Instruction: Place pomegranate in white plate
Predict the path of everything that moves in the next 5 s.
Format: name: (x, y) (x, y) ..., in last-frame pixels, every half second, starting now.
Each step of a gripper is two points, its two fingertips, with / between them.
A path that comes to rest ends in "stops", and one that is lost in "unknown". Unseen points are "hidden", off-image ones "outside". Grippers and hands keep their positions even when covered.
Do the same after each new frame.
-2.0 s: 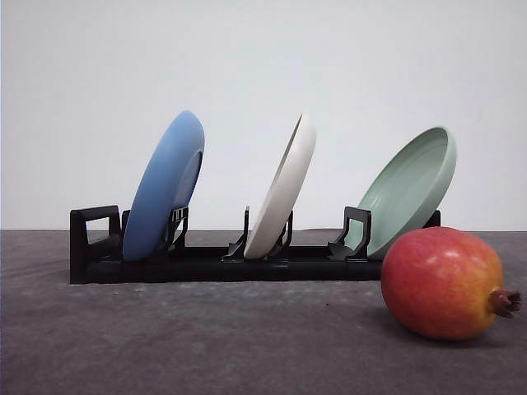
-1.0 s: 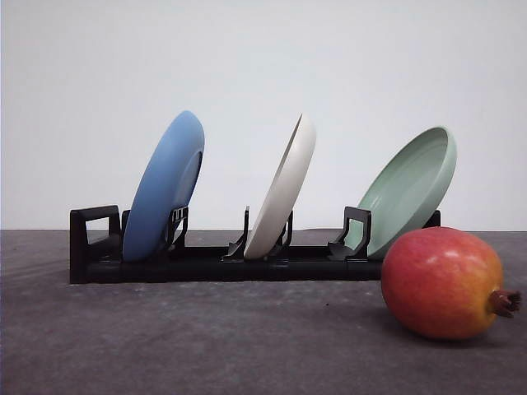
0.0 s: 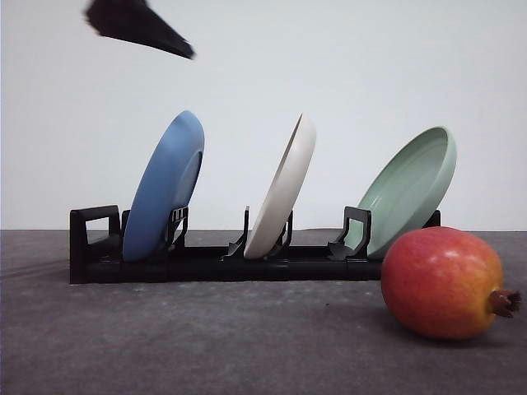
white plate: (281, 187) (281, 187) (281, 187) (281, 181) (286, 132) (283, 28) (212, 101) (186, 273) (196, 320) (199, 326) (201, 330)
robot's left gripper: (212, 50)/(250, 7) (295, 127)/(340, 106) (305, 153)/(344, 142) (327, 152)/(327, 152) (332, 93)/(332, 93) outside (263, 47)/(263, 47) (252, 299)/(252, 299) (245, 332)/outside (195, 169)/(252, 197) outside
robot's right gripper: outside outside outside outside outside outside outside outside outside outside (420, 122)/(483, 172)

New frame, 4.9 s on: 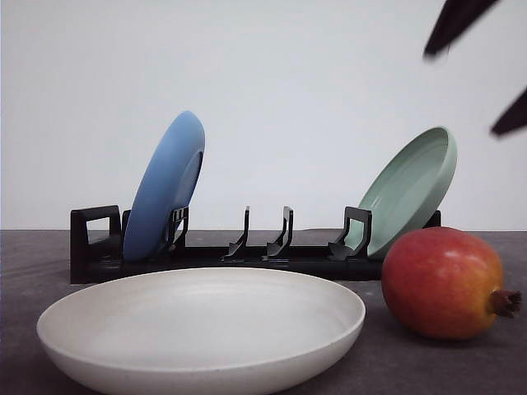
red pomegranate: (445, 283) (444, 280) (440, 265) (372, 241) (285, 267) (233, 283) stops
robot's right gripper: (427, 75)/(481, 131) (409, 242)/(475, 269) (409, 314)/(457, 325) (299, 253)/(340, 260) (187, 309)/(238, 312) (164, 319)/(243, 324) (228, 97)/(291, 140) outside outside outside outside

